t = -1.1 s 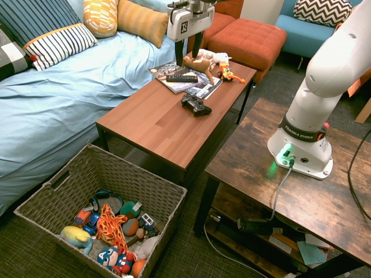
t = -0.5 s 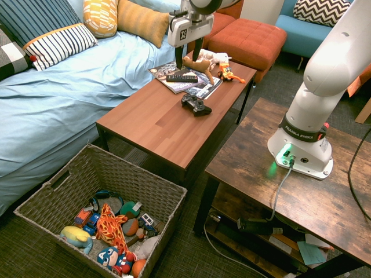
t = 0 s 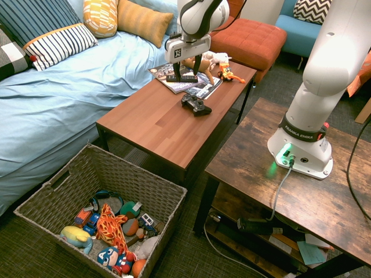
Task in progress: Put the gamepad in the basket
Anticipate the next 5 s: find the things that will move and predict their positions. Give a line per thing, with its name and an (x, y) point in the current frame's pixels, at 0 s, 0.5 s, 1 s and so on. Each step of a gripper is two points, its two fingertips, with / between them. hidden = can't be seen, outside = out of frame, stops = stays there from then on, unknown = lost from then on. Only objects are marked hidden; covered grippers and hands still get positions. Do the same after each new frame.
black gamepad: (196, 105) (196, 105) (196, 105) (196, 105) (195, 105) (190, 100) (177, 92) (145, 100) (120, 131) (116, 165) (122, 197)
robot gripper: (179, 82)/(195, 75) (185, 95)/(201, 88) (187, 106)/(202, 99) (187, 108)/(201, 102) (187, 109)/(201, 103) (182, 105)/(194, 98) (168, 98)/(180, 90) (134, 109)/(148, 98) (109, 140)/(123, 128) (106, 175)/(119, 162) (114, 206)/(125, 193)

